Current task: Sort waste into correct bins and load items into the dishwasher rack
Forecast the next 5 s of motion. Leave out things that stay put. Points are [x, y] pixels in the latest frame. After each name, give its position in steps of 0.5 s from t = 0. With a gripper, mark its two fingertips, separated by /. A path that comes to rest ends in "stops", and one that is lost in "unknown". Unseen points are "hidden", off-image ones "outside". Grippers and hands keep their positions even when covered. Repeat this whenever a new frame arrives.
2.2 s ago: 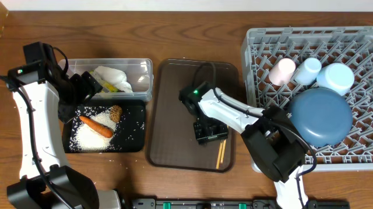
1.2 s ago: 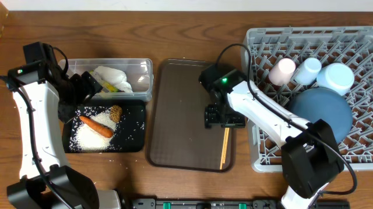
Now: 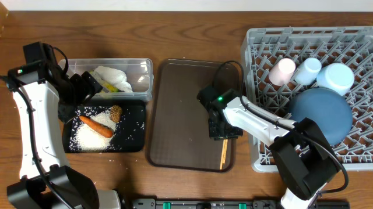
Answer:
wooden chopstick: [225, 136] [219, 136] [219, 136] [219, 136] [219, 136] [218, 136] [217, 136] [217, 131] [218, 124] [220, 118] [222, 107]
robot's right gripper: [221, 137]/[229, 137] [220, 130]/[225, 129] [222, 107]/[227, 106] [225, 103]/[229, 103] [216, 126]/[222, 126] [215, 130]/[222, 131] [217, 131]/[219, 132] [219, 132]/[219, 132] [219, 121]/[221, 122] [220, 121]/[221, 121] [216, 112]/[216, 112]

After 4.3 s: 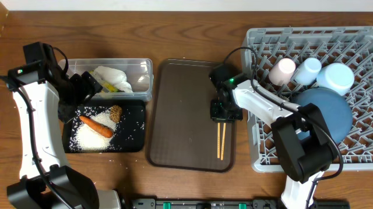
wooden chopstick: [219, 123] [221, 111] [223, 100] [236, 91] [256, 90] [265, 91] [262, 95] [261, 97] stops
robot's right gripper: [219, 121]/[222, 121] [220, 121]/[220, 121] [211, 94]/[211, 94] [237, 89]/[237, 89] [259, 86]/[259, 86] [265, 86]/[265, 86] [262, 89]/[262, 89] [258, 90]/[264, 89] [253, 81]/[262, 81] [211, 99]/[219, 98] [216, 121]/[222, 120]

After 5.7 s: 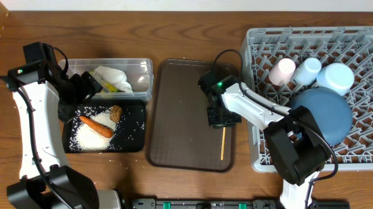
wooden chopstick: [224, 127] [224, 127] [223, 127] [220, 108] [237, 90] [256, 87] [259, 89] [259, 90] [260, 92] [260, 97] [260, 98]
robot's right gripper: [221, 126]/[226, 125] [222, 126]/[226, 126] [224, 126]/[224, 126] [217, 104]/[217, 104] [243, 89]/[243, 89] [257, 88]/[257, 88] [261, 85]/[261, 85] [260, 89]/[260, 89] [259, 88]/[264, 88] [258, 88]/[264, 88] [244, 64]/[275, 63]

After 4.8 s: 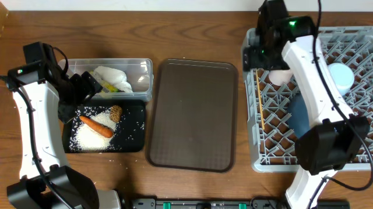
robot's right gripper: [245, 66]/[274, 65] [244, 64]/[275, 63] [245, 64]/[275, 63] [254, 23]/[290, 24] [298, 46]/[347, 42] [298, 86]/[341, 86] [277, 109]/[311, 106] [275, 116]/[306, 116] [273, 119]/[304, 118] stops

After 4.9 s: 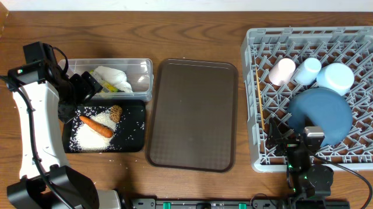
robot's left gripper: [76, 113]/[98, 91] [76, 113]/[98, 91] [76, 108]/[104, 88] [78, 130]/[109, 112] [92, 122]/[119, 108] [102, 118]/[125, 110] [107, 122]/[134, 118] [101, 120]/[130, 118] stops

